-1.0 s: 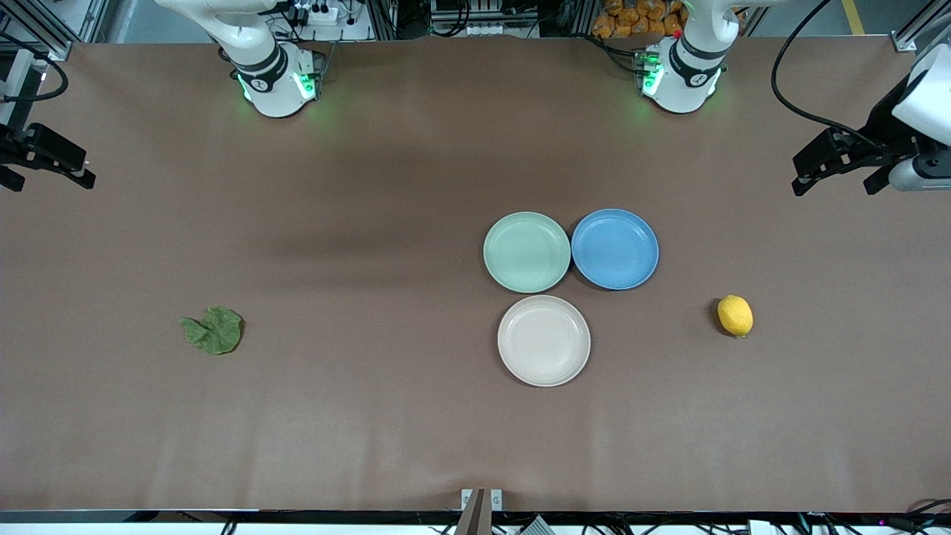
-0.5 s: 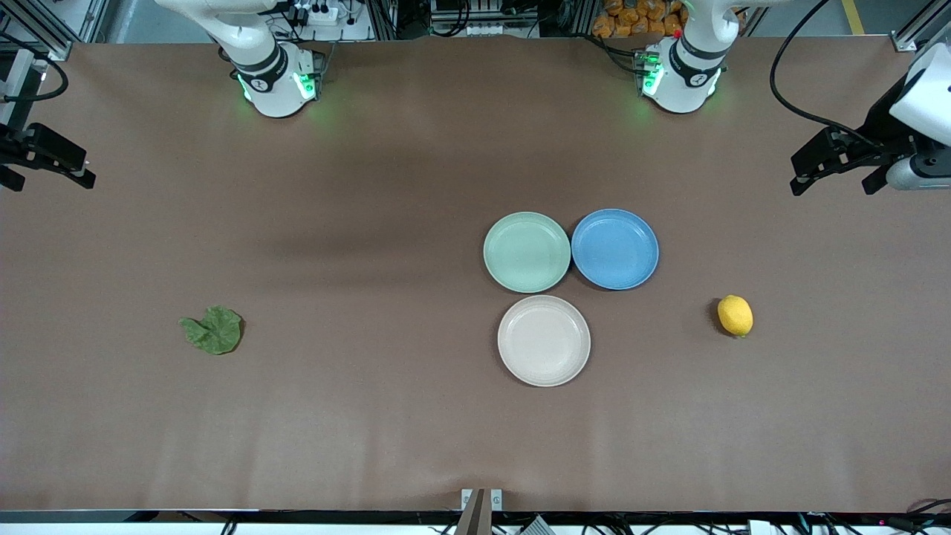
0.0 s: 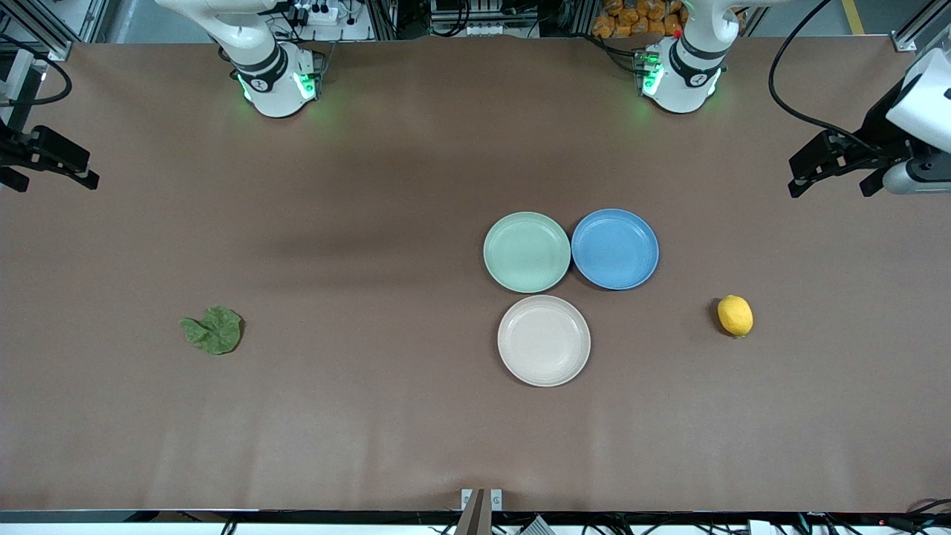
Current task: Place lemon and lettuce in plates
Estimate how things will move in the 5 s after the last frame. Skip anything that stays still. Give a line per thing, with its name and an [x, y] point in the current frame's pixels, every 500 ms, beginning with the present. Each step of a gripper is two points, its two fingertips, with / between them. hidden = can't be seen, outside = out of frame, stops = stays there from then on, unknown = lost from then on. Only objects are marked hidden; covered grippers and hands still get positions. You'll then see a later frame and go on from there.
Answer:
green lettuce leaf: [212, 330] [212, 330] [212, 330] [212, 330] [212, 330] [212, 330] [212, 330] [210, 334] [207, 339] [291, 314] [381, 288]
yellow lemon: [734, 315] [734, 315] [734, 315] [734, 315] [734, 315] [734, 315] [734, 315] [734, 315] [734, 315] [734, 326] [733, 338]
robot's left gripper: [794, 193]/[859, 191] [788, 197]/[852, 196] [779, 204]/[842, 203] [770, 208]/[832, 207] [748, 242]/[802, 240] [739, 273]/[785, 268] [735, 293]/[778, 287] [720, 309]/[760, 304] [711, 316]/[749, 311] [724, 322]/[751, 320] [731, 335]/[759, 334]
robot's right gripper: [29, 185]/[94, 183] [42, 191]/[103, 189] [70, 217]/[126, 216] [116, 250]/[166, 250] [161, 275]/[203, 276] [175, 305]/[214, 308] [188, 322]/[222, 322] [192, 333]/[211, 333] [200, 336]/[201, 336] [244, 326]/[245, 326] [374, 289]/[376, 290]

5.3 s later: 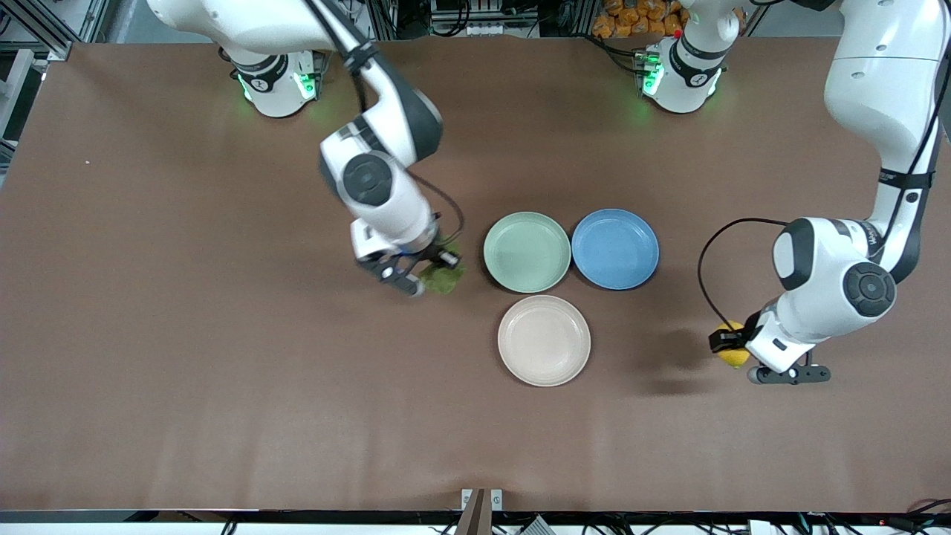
green lettuce leaf: [437, 272] [478, 255] [519, 239] [528, 244] stops
yellow lemon: [733, 345] [678, 347] [624, 349] [576, 349] [552, 352] stops
robot's left gripper: [714, 350]/[743, 349] [642, 355]/[669, 348] [605, 359]/[631, 350] [552, 356]/[577, 347] [537, 355]/[565, 346] [575, 378]/[611, 362] [667, 370]/[705, 349] [715, 306]/[757, 290] [722, 262]/[765, 248] [772, 235]/[826, 224] [793, 181]/[857, 177]
robot's right gripper: [439, 261]/[441, 262] [507, 237]/[508, 237] [528, 229]/[529, 230] [512, 235]/[535, 249] [473, 229]/[509, 247] [374, 194]/[422, 207] [233, 173]/[291, 180] [97, 174]/[159, 176] [13, 168]/[78, 168] [9, 171]/[77, 166] [18, 178]/[85, 171]

